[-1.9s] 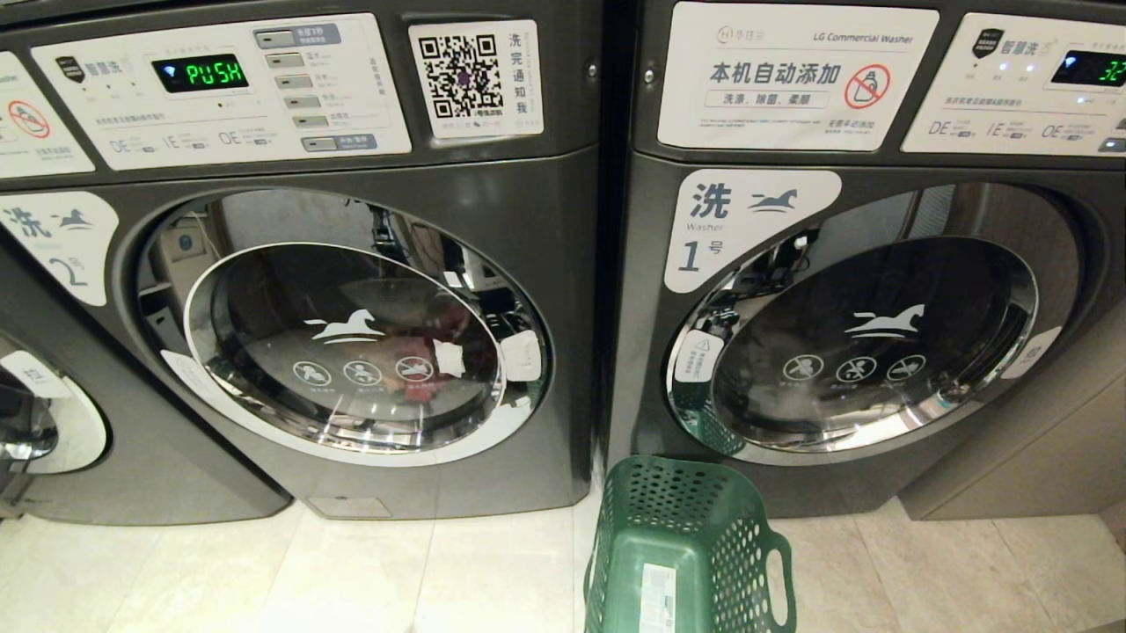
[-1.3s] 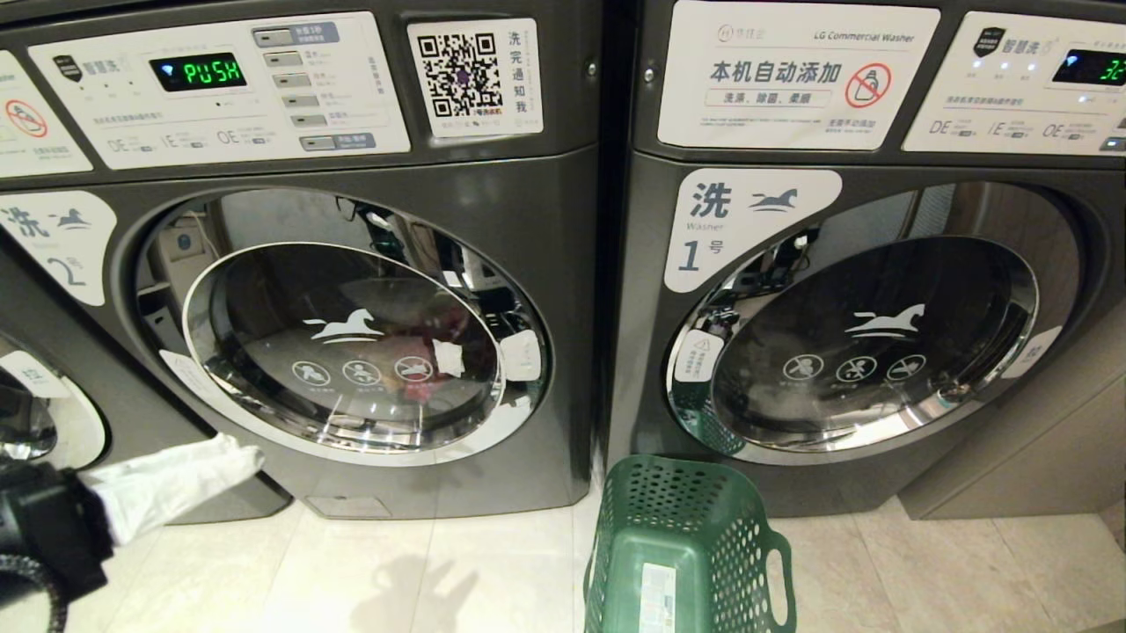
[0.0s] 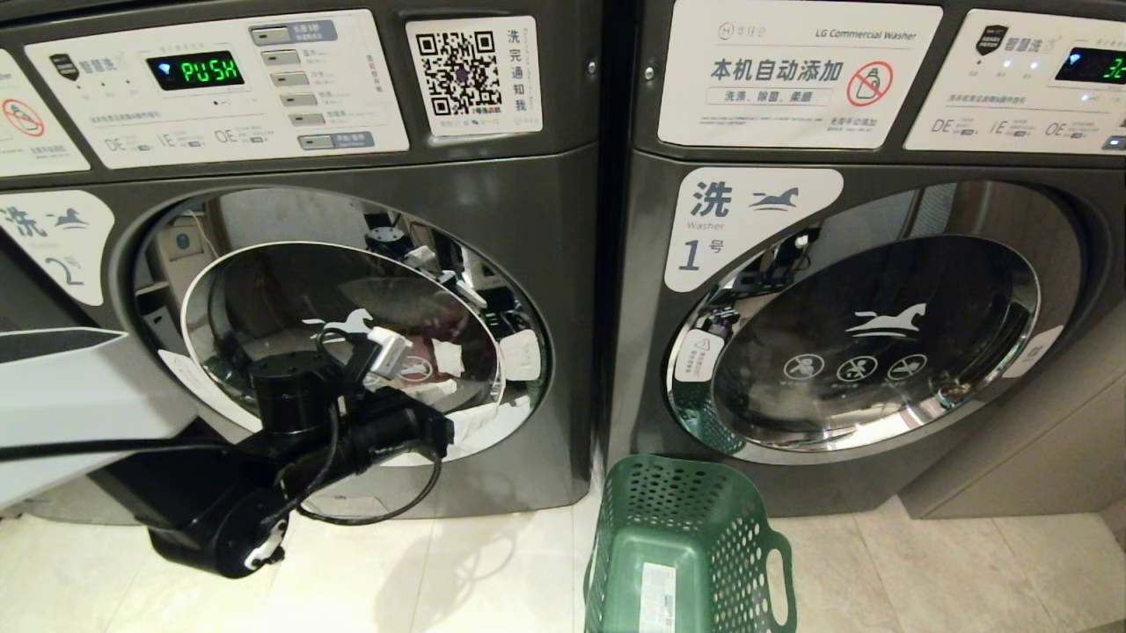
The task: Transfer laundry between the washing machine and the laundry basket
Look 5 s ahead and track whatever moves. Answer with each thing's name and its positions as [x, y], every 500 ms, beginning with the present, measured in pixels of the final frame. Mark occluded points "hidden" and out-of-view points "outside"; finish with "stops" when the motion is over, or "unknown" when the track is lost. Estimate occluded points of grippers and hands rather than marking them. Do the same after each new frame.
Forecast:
robot's left gripper: [453, 404] [482, 391] [487, 378] [497, 386] [495, 376] [503, 369] [508, 374] [511, 384] [514, 380] [522, 376] [536, 382]

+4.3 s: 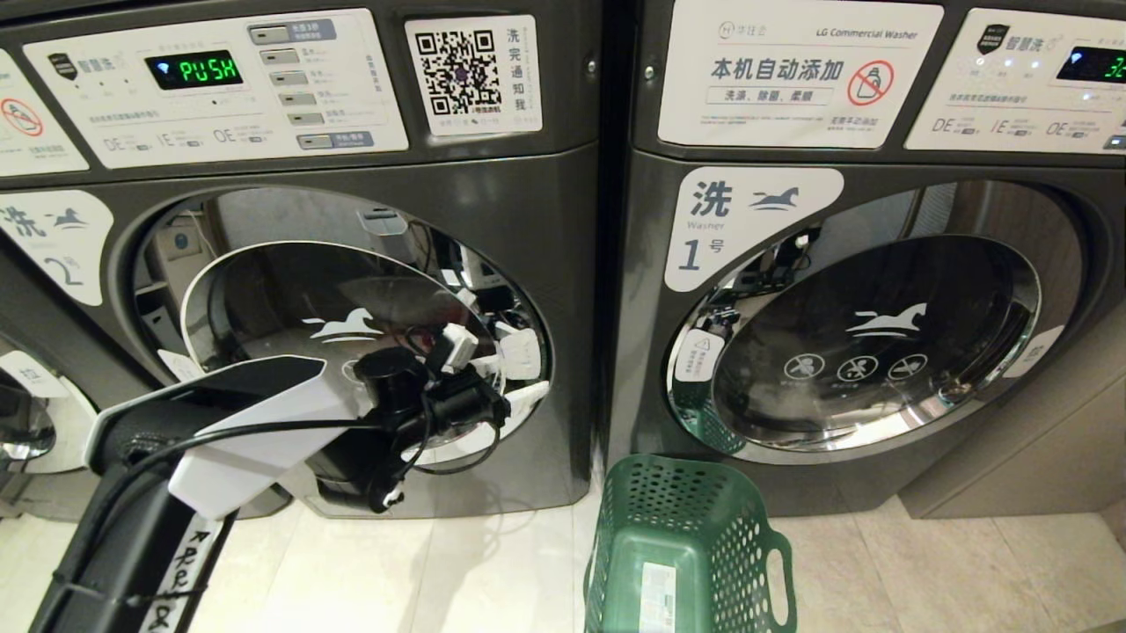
round glass washing machine door: [343, 325] [343, 325] [343, 325] [343, 326] [338, 329] [336, 333] [335, 338] [334, 339] [328, 350] [307, 389] [232, 458]
robot's left gripper: [517, 378] [534, 380] [539, 387] [543, 398] [541, 412] [532, 428] [506, 420] [468, 409] [443, 418] [304, 398] outside

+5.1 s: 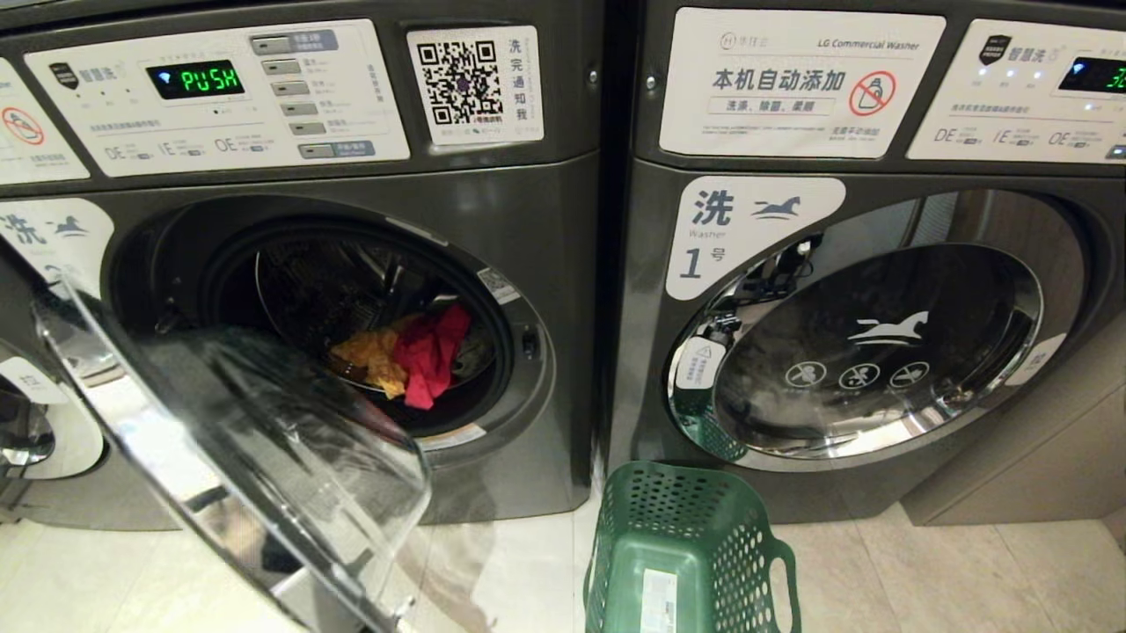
round glass washing machine door: [220, 468] [159, 507] [109, 517] [126, 511] [143, 505] [159, 498] [174, 482] [189, 465] stops
robot's left gripper: outside outside outside outside outside outside outside outside outside [84, 340] [79, 377]

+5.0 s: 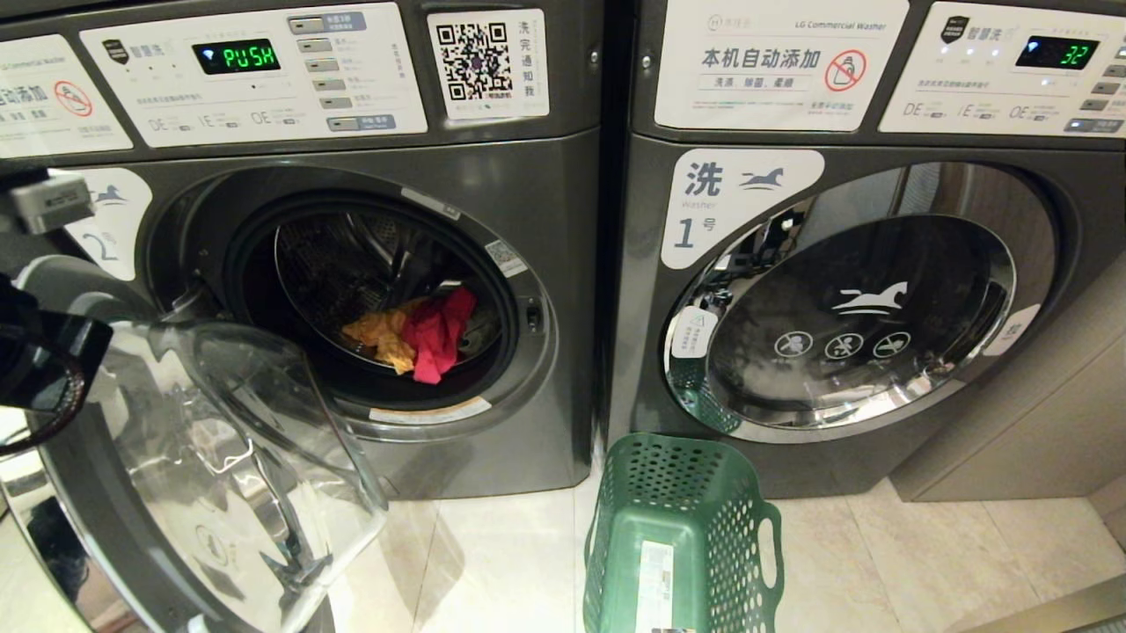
round glass washing machine door: [190, 464] [170, 469] [102, 489] [52, 477] [32, 463] [26, 444] [25, 428] [26, 440] [26, 440] [27, 429] [42, 436]
robot's left gripper: [79, 377] [37, 398] outside outside outside outside outside outside outside stops

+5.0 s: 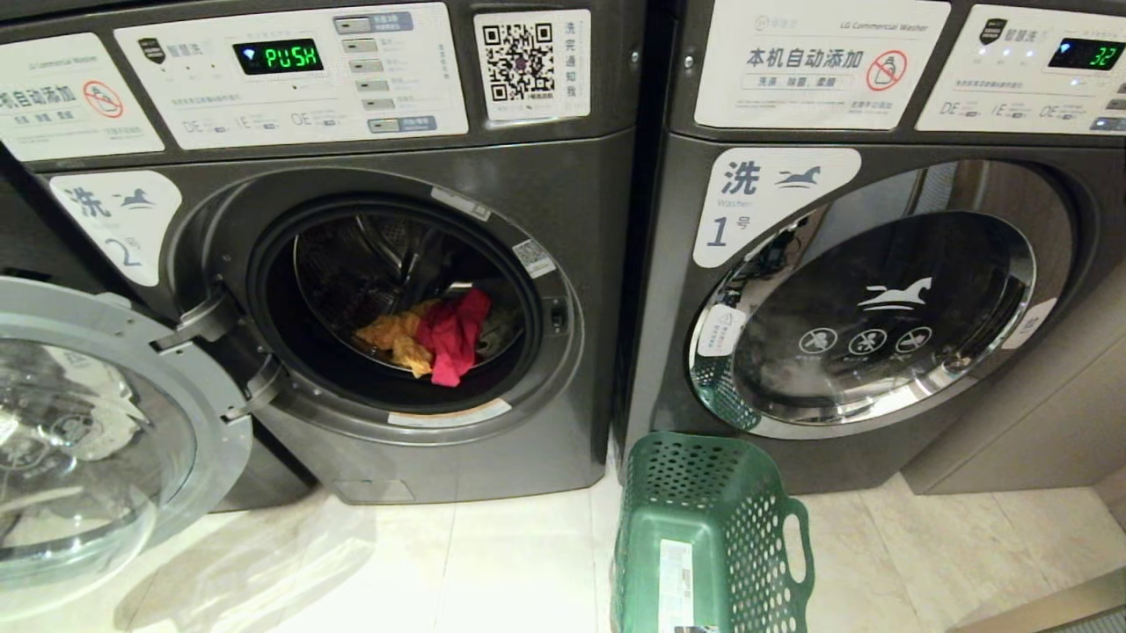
round glass washing machine door: [42, 436] [84, 437] [118, 438] [139, 439] [116, 496] [116, 496] [204, 444] [298, 387] [309, 372] [280, 355] [252, 338]

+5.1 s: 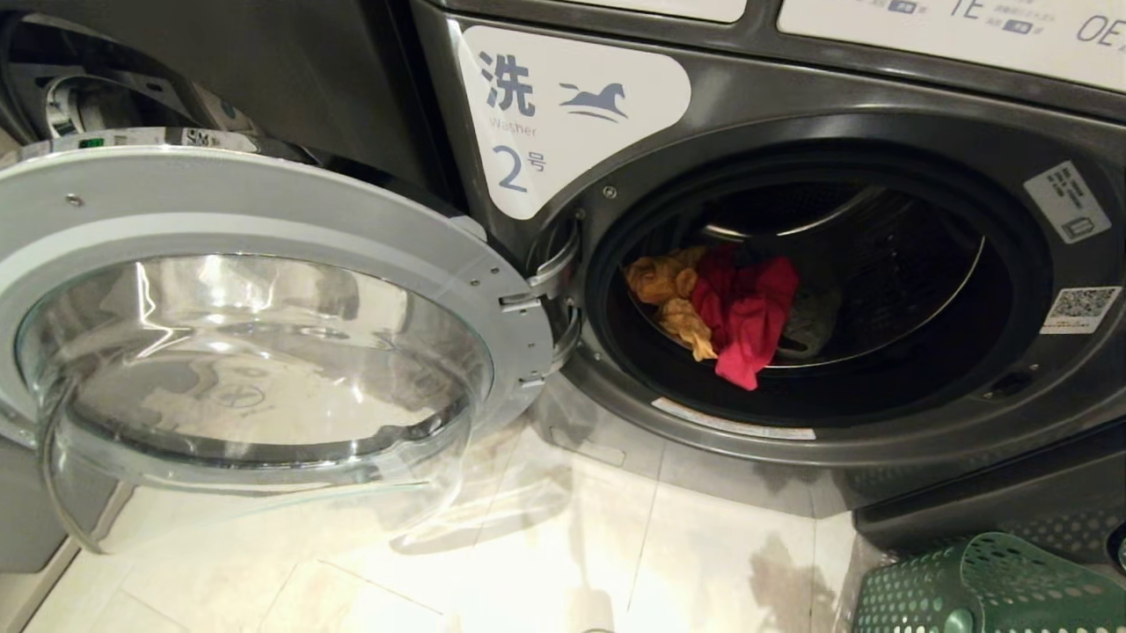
round glass washing machine door: [246, 334] [208, 320] stops
robot's right gripper: outside outside [1036, 596] [843, 491] [784, 416] [774, 406] [770, 388] [742, 353] [746, 328] [752, 327] [744, 333]

